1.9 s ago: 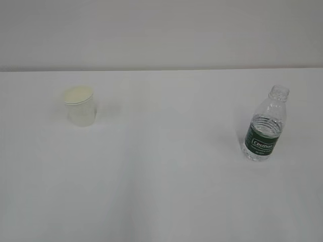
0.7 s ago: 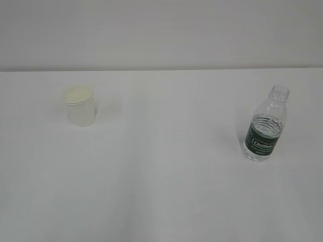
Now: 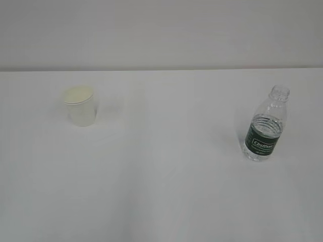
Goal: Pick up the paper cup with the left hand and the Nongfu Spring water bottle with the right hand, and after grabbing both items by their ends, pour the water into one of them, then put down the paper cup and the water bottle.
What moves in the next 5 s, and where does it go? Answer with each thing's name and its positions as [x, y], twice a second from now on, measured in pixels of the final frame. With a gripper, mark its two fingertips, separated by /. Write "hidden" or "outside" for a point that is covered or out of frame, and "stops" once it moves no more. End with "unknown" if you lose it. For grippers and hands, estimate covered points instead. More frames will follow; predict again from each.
robot's left gripper: outside outside outside outside outside outside outside/[8, 108] [2, 138]/[28, 142] [18, 167]/[42, 175] [25, 164]/[48, 171] [28, 152]/[52, 159]
robot's right gripper: outside outside outside outside outside outside [314, 115]/outside [305, 131]/outside [305, 147]/outside [299, 149]/outside [275, 175]/[304, 171]

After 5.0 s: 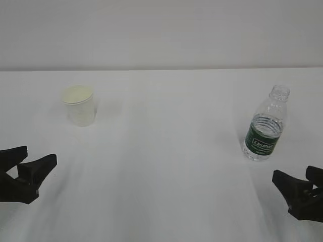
robot's left gripper: [29, 151]/[52, 158] [35, 141]/[58, 147] [33, 140]/[59, 146] [40, 130]/[66, 135] [43, 142]/[69, 146] [40, 141]/[66, 145] [40, 141]/[66, 145] [40, 141]/[65, 145] [44, 125]/[70, 130] [45, 123]/[71, 127] [47, 125]/[72, 129]
robot's right gripper: [274, 178]/[303, 174] [275, 174]/[304, 171] [272, 162]/[300, 159] [270, 148]/[298, 146] [262, 154]/[289, 150] [253, 152]/[279, 149] [249, 143]/[274, 139] [247, 134]/[272, 130] [244, 138]/[268, 134] [245, 136]/[269, 132] [243, 136]/[263, 133]

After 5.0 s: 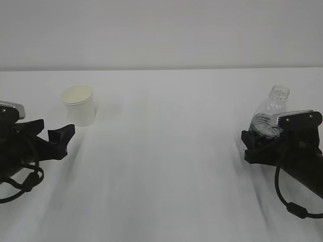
white paper cup: [80, 106] [80, 106] [80, 106] [81, 105] [82, 105] [83, 104] [83, 103] [82, 102] [82, 101] [83, 101] [87, 101]
clear water bottle with green label: [265, 125] [265, 122] [265, 120] [265, 118] [265, 118] [265, 118] [265, 118] [264, 118] [264, 118] [263, 119] [261, 119]
robot's left gripper: [47, 125]/[72, 129] [53, 134]/[77, 138] [63, 127]/[86, 131] [69, 122]/[91, 125] [74, 110]/[95, 112] [78, 111]/[100, 114] [79, 109]/[102, 112] [77, 106]/[98, 107] [78, 105]/[97, 106] [84, 105]/[101, 107] [90, 106]/[106, 110]
robot's right gripper: [243, 136]/[263, 133] [240, 138]/[259, 134] [241, 134]/[260, 129] [241, 131]/[261, 127] [241, 131]/[261, 127] [241, 131]/[261, 127] [241, 131]/[261, 127] [240, 131]/[260, 127] [240, 131]/[260, 127] [240, 132]/[259, 127] [238, 133]/[257, 128]

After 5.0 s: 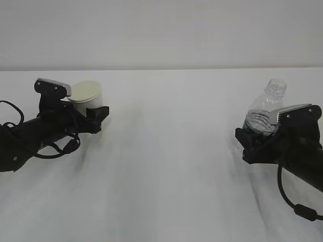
white paper cup: [87, 101] [104, 100] [131, 113] [159, 127] [172, 134] [180, 133] [189, 136] [196, 141] [196, 141] [197, 147] [197, 149]
clear water bottle with green label: [261, 119] [261, 111] [258, 107] [258, 102] [254, 101] [248, 93] [242, 87] [236, 86] [233, 91] [234, 93] [234, 97]
robot's left gripper: [91, 106]/[107, 110] [112, 104]/[126, 112] [142, 117]/[151, 129] [172, 131]/[180, 146] [181, 138]/[189, 157] [188, 134]/[196, 154] [199, 139]/[207, 161] [204, 143]/[212, 165] [203, 142]/[212, 164] [205, 150]/[212, 172] [206, 153]/[213, 175]
robot's right gripper: [237, 133]/[256, 128] [237, 127]/[256, 120] [234, 124]/[253, 116] [232, 121]/[251, 111] [230, 123]/[247, 111] [225, 113]/[240, 100] [222, 111]/[236, 96] [218, 112]/[229, 92] [219, 118]/[228, 96] [220, 119]/[227, 96] [225, 122]/[229, 97]

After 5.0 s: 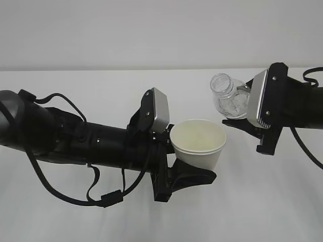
clear water bottle with green label: [234, 97] [234, 102] [234, 101] [233, 100] [233, 100] [233, 100] [231, 98] [229, 96] [229, 92] [229, 88] [229, 89]
robot's right gripper: [225, 122]/[229, 97] [227, 122]/[229, 96] [227, 117]/[227, 91] [228, 113]/[227, 87] [228, 114]/[227, 88] [230, 108]/[227, 83] [232, 110]/[227, 86] [227, 104]/[222, 80] [227, 98]/[222, 74] stops

